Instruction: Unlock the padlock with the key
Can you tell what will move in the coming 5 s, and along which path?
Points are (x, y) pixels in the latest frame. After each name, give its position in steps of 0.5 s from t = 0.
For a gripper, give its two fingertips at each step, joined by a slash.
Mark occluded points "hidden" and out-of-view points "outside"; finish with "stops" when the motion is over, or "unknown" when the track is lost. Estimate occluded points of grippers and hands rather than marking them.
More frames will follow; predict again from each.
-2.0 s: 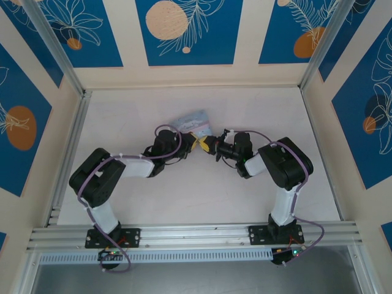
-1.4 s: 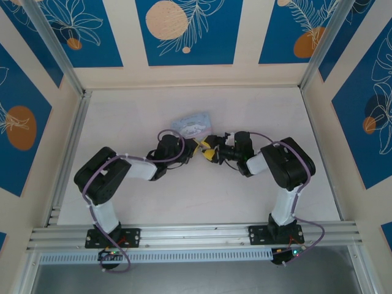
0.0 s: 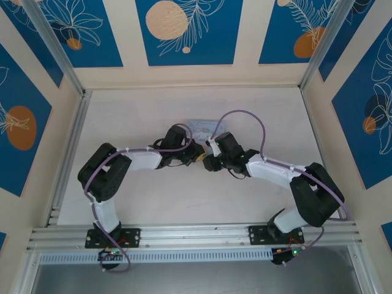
light blue tin box: (205, 136) (208, 137) (207, 136) (206, 135) (205, 134) (205, 135) (205, 136) (204, 134) (201, 130) stops
robot's left gripper: (204, 154)/(205, 153) (205, 154)/(205, 153) (204, 154)/(205, 153) (205, 154)/(205, 153) (204, 154)/(205, 153) (202, 156)/(203, 155) (199, 158)/(203, 156) (192, 162)/(203, 156) (185, 158)/(201, 149) (174, 141)/(190, 131) (171, 137)/(187, 127)
robot's right gripper: (206, 162)/(213, 158) (205, 160)/(211, 156) (204, 158)/(207, 156) (204, 158)/(206, 157) (205, 153)/(211, 152) (206, 154)/(214, 154) (205, 153)/(214, 155) (206, 149)/(214, 152) (209, 135)/(217, 138) (205, 144)/(211, 146) (200, 148)/(207, 149)

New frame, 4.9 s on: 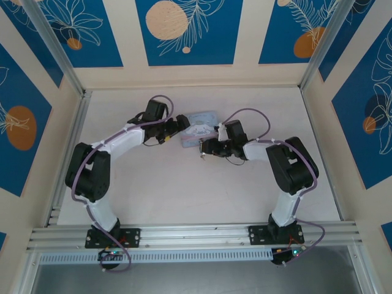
light blue tin box: (199, 129) (198, 129) (202, 131) (205, 133) stops
small blue padlock: (202, 148) (202, 148) (204, 150) (206, 151) (208, 152) (207, 152) (207, 152) (208, 152) (211, 152) stops
small silver key: (203, 157) (200, 157) (202, 158) (204, 159) (205, 159) (204, 159) (204, 159) (204, 159) (208, 160) stops
robot's left gripper: (171, 136)/(187, 126) (171, 139)/(187, 129) (172, 138)/(187, 128) (171, 138)/(187, 127) (171, 135)/(187, 125) (173, 136)/(189, 127) (173, 137)/(189, 128) (174, 137)/(190, 128) (172, 135)/(190, 127) (175, 137)/(194, 135) (173, 139)/(193, 139)
robot's right gripper: (201, 148)/(208, 150) (198, 149)/(204, 150) (200, 148)/(201, 148) (205, 152)/(209, 152) (212, 150)/(219, 151) (207, 154)/(214, 155) (204, 153)/(211, 154) (204, 154)/(209, 154) (209, 155)/(210, 155) (213, 154)/(214, 154) (213, 154)/(214, 154)

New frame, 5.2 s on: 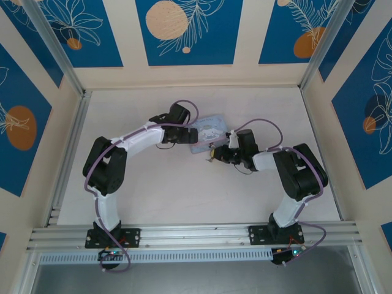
light blue tin box: (208, 134) (210, 133) (211, 133) (211, 131) (212, 129) (213, 128) stops
small blue padlock: (213, 152) (213, 151) (212, 150) (216, 146) (220, 142) (225, 142) (230, 145) (228, 152) (204, 172) (200, 175) (200, 176)
small silver key: (210, 160) (208, 159) (207, 158) (212, 154) (216, 150) (221, 150) (227, 152) (225, 159) (203, 180) (199, 184) (198, 184)
robot's left gripper: (173, 139)/(193, 139) (176, 141)/(196, 139) (177, 141)/(196, 139) (178, 140)/(197, 139) (181, 140)/(200, 138) (177, 149)/(196, 148) (175, 150)/(194, 150) (172, 146)/(192, 145) (167, 145)/(188, 143) (164, 144)/(186, 143) (158, 140)/(180, 137)
robot's right gripper: (213, 154)/(214, 154) (212, 154)/(213, 154) (211, 153)/(211, 154) (215, 148)/(216, 149) (220, 143)/(221, 144) (229, 136)/(230, 137) (232, 140)/(233, 141) (230, 153)/(230, 154) (201, 177)/(202, 178) (199, 173)/(205, 177) (216, 160)/(227, 168)

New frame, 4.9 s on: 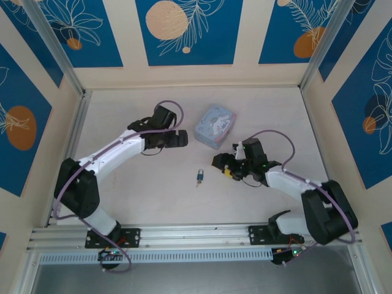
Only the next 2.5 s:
robot's left gripper: (161, 142)/(182, 140) (133, 136)/(156, 133) (102, 135)/(126, 131) (103, 143)/(125, 139) (114, 142)/(135, 142) (116, 141)/(137, 141)
robot's right gripper: (212, 163)/(222, 171) (236, 143)/(247, 153) (261, 124)/(279, 134) (253, 136)/(274, 139) (250, 138)/(270, 138) (250, 136)/(270, 137)

